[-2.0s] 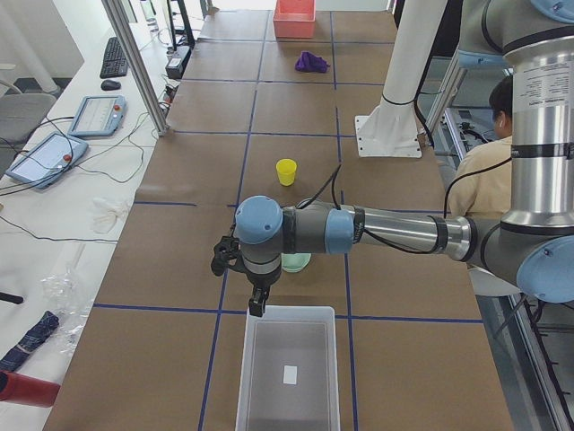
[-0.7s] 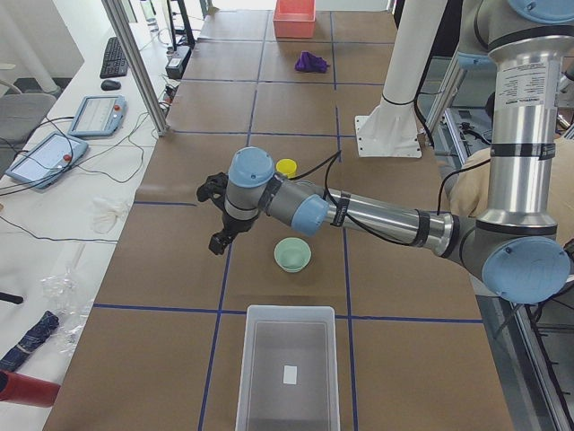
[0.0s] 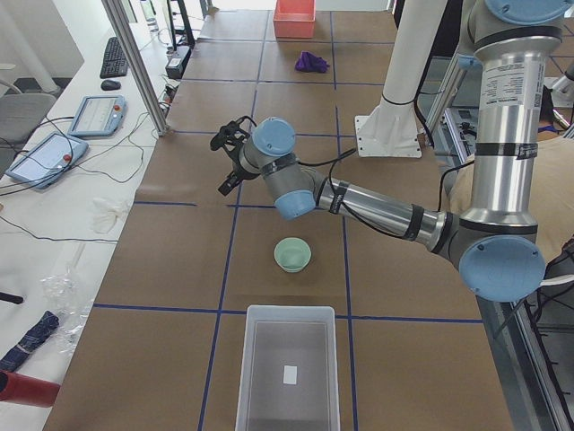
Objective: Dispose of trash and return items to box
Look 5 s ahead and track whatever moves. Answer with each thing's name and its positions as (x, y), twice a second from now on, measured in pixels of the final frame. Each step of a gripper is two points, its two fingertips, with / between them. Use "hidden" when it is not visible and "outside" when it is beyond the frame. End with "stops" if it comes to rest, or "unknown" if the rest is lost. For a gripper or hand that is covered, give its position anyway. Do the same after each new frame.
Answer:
yellow cup: hidden (286, 171) (286, 171) (286, 170) (286, 168) (283, 165) (264, 176) (260, 247) (276, 327) (300, 326) (311, 326)
robot's left gripper: (225, 189)/(245, 169) (259, 174)/(267, 150) (273, 182)/(273, 162) (281, 182)/(280, 169) (287, 182)/(287, 171) (284, 172)/(284, 171) (255, 173)/(256, 173) (238, 263)/(238, 262) (268, 343)/(269, 342) (301, 344)/(301, 343) (310, 326)/(310, 326)
robot's right gripper: outside outside outside (286, 0)/outside (287, 1)/outside (288, 1)/outside (287, 0)/outside (286, 6)/(281, 1) (288, 18)/(285, 13) (289, 23)/(286, 18) (290, 24)/(287, 19)

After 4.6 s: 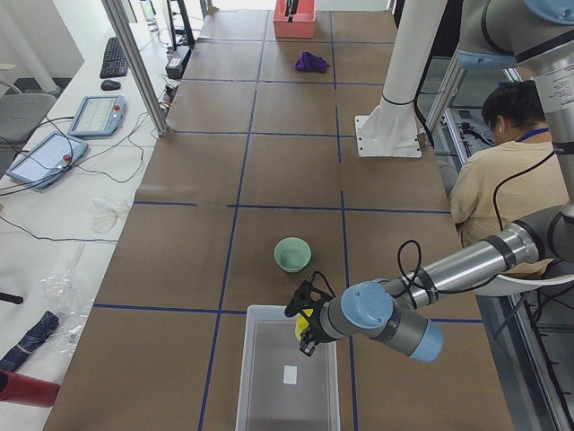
purple cloth: (311, 63) (311, 63) (311, 63) (311, 63) (311, 63) (308, 58) (300, 36) (297, 12) (296, 16) stops
robot's left gripper: (304, 336)/(304, 335) (310, 325)/(311, 324) (300, 323)/(310, 310) (262, 301)/(283, 279) (238, 267)/(261, 247) (225, 254)/(249, 235) (214, 236)/(237, 216) (205, 224)/(229, 204) (205, 216)/(227, 196) (226, 209)/(241, 187) (258, 229)/(266, 207)
robot's right gripper: (289, 24)/(286, 18) (291, 25)/(287, 20) (294, 31)/(290, 25) (296, 47)/(294, 40) (306, 60)/(303, 51) (307, 58)/(306, 56) (296, 24)/(296, 23) outside outside outside (281, 4)/outside

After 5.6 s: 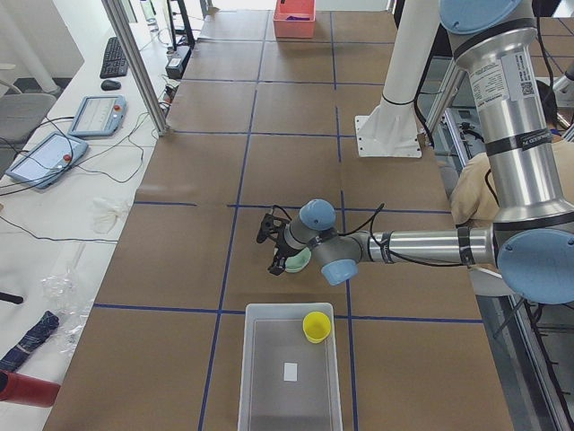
light green bowl: (292, 254) (292, 254) (292, 254) (292, 250) (287, 264) (274, 299) (261, 333) (263, 348) (270, 355) (278, 362) (279, 364)
robot's left gripper: (271, 270)/(277, 249) (277, 278)/(285, 259) (283, 270)/(288, 260) (288, 259)/(288, 258) (273, 267)/(274, 267) (246, 327)/(246, 327) (241, 357)/(241, 356) (260, 355)/(261, 354) (271, 356)/(274, 351) (256, 351)/(277, 326) (240, 301)/(259, 274)

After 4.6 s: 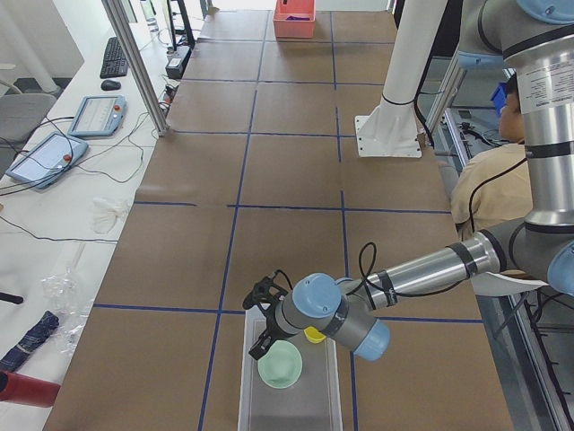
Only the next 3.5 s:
robot's left gripper: (251, 339)/(271, 313) (241, 294)/(259, 267) (272, 310)/(284, 280) (272, 299)/(281, 269) (259, 289)/(270, 260) (253, 284)/(265, 255) stops
robot's right gripper: (284, 5)/outside (287, 12)/(284, 6) (290, 20)/(288, 12) (293, 15)/(291, 7) (298, 12)/(296, 6) (296, 9)/(295, 2) (291, 4)/outside (292, 4)/outside

